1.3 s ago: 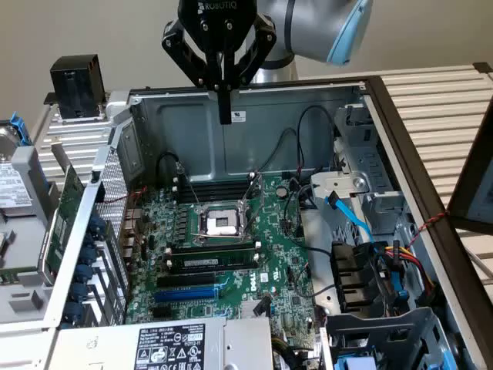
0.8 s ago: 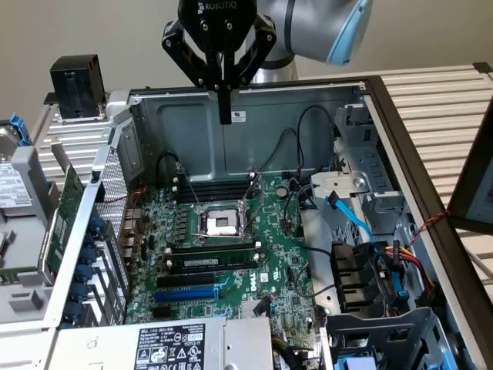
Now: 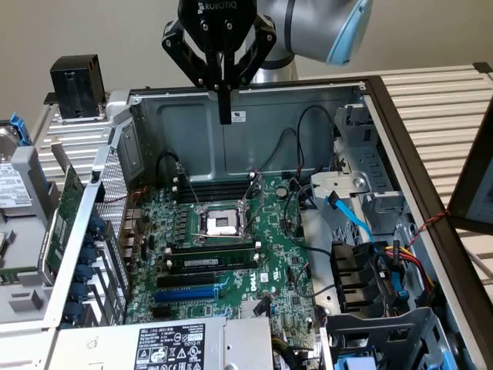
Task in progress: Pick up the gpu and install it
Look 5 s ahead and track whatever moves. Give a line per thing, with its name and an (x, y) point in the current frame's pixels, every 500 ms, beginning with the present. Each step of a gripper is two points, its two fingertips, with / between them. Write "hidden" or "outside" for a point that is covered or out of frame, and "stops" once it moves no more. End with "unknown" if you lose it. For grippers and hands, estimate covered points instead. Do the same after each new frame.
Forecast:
black Robotiq gripper: (223, 123)/(229, 123) (207, 125)/(213, 125) (192, 126)/(198, 126) (176, 128)/(183, 128) (161, 129)/(167, 129) (143, 131)/(149, 130) (124, 132)/(130, 132) (105, 133)/(111, 133) (86, 135)/(92, 135) (67, 137)/(73, 136) (48, 138)/(55, 138)

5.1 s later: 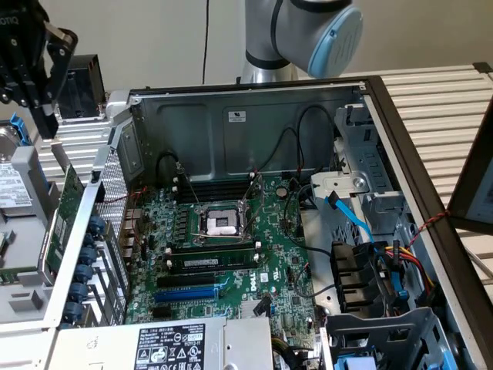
black Robotiq gripper: (45, 139)/(51, 138) (27, 139)/(33, 138) (9, 139)/(16, 139) (0, 140)/(3, 139) (0, 143)/(0, 143) (0, 143)/(0, 143) (0, 144)/(0, 143) (0, 144)/(0, 143) (0, 145)/(0, 145) (0, 147)/(1, 146) (0, 150)/(3, 148)

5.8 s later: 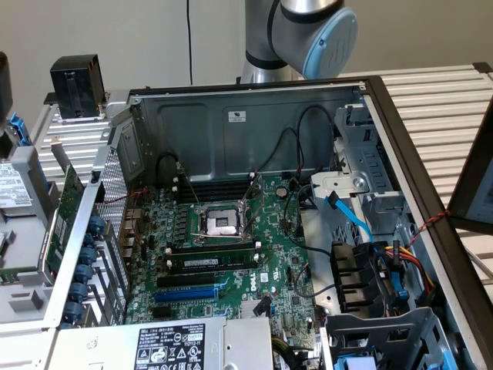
black Robotiq gripper: (2, 159)/(7, 156) (4, 164)/(9, 162) (8, 170)/(12, 169) (11, 177)/(16, 175) (10, 184)/(18, 182) (6, 191)/(20, 188) (2, 198)/(22, 195) (4, 204)/(29, 200) (9, 209)/(38, 205) (15, 215)/(48, 210) (17, 219)/(49, 214)

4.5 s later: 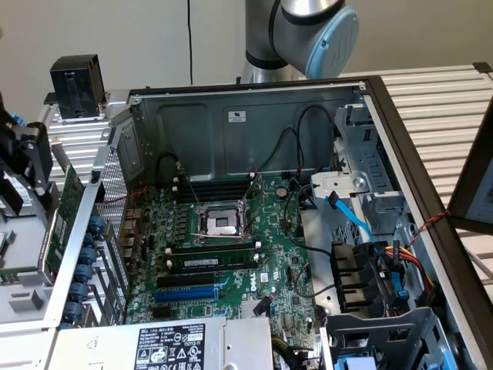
black Robotiq gripper: (15, 215)/(48, 210) (17, 219)/(49, 214) (19, 222)/(51, 217) (21, 226)/(52, 221) (22, 230)/(54, 224) (26, 232)/(57, 227) (30, 234)/(60, 230) (34, 236)/(62, 232) (38, 238)/(65, 235) (40, 240)/(67, 236) (42, 240)/(67, 237)

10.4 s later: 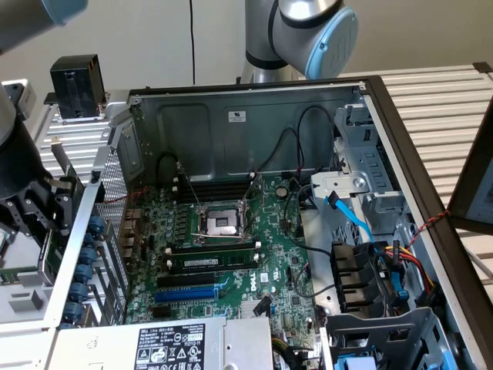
green graphics card: (62, 222) (62, 222) (61, 222) (61, 222) (60, 220) (60, 219) (59, 217) (58, 216) (55, 217) (51, 219) (49, 220)
black Robotiq gripper: (46, 249)/(65, 247) (46, 249)/(65, 247) (46, 248)/(64, 247) (46, 247)/(62, 247) (45, 244)/(61, 244) (44, 240)/(60, 241) (43, 237)/(59, 238) (42, 234)/(57, 236) (39, 235)/(53, 238) (34, 236)/(49, 239) (32, 237)/(46, 240)

